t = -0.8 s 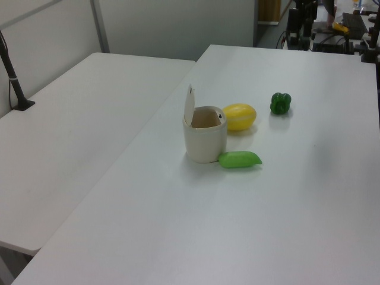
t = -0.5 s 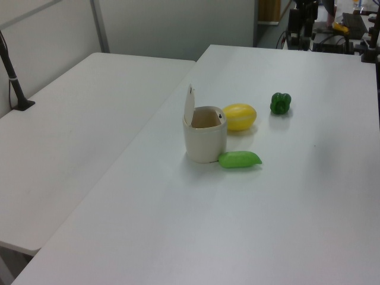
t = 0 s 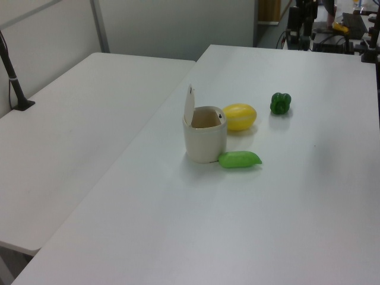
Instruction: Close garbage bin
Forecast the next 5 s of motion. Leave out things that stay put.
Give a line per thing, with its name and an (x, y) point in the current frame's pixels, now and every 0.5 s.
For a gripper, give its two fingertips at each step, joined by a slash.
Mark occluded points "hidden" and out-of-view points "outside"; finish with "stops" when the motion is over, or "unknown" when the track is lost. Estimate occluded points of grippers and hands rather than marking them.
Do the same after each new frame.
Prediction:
white garbage bin lid: (189, 106) (189, 106) (189, 106) (189, 106) (189, 106) (189, 106) (189, 106) (189, 106) (190, 106) (194, 108) (200, 111)
gripper: (306, 36)/(294, 44) (298, 34)/(287, 41) (294, 38)/(290, 41) (289, 44)/(289, 44) (262, 40)/(262, 40) (226, 38)/(226, 38) (193, 53)/(193, 53) (179, 75)/(179, 75) (187, 89)/(187, 89) (194, 88)/(194, 88) (204, 101)/(204, 101)

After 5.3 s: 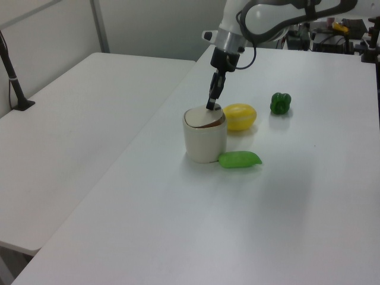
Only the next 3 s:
gripper: (209, 109)/(209, 109) (212, 114)/(212, 114) (213, 115)/(213, 115) (212, 111)/(212, 111) (231, 71)/(231, 71) (280, 41)/(278, 41) (298, 36)/(290, 39)

